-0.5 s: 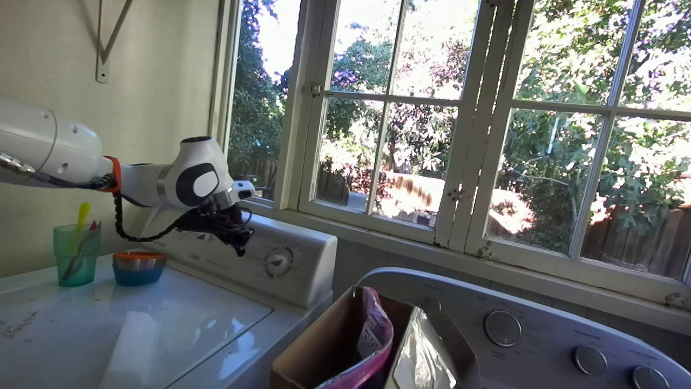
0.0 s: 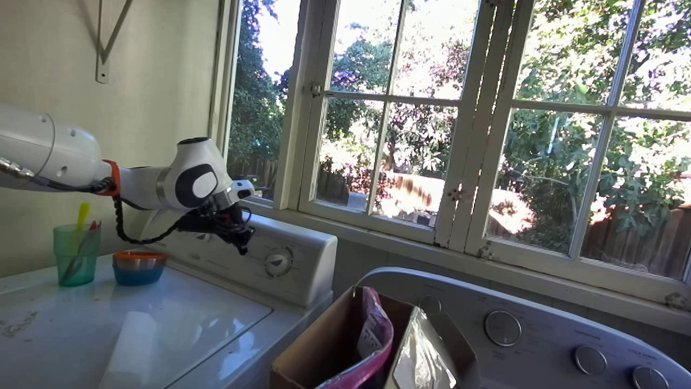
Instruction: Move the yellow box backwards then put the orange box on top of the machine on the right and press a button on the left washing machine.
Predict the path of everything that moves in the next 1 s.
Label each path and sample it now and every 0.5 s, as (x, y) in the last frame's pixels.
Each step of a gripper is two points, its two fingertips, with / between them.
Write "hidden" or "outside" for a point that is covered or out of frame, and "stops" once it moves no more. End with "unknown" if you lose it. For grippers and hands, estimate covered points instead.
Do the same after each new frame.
gripper: (245, 253)/(245, 253) (245, 252)/(245, 252) (239, 240)/(239, 240)

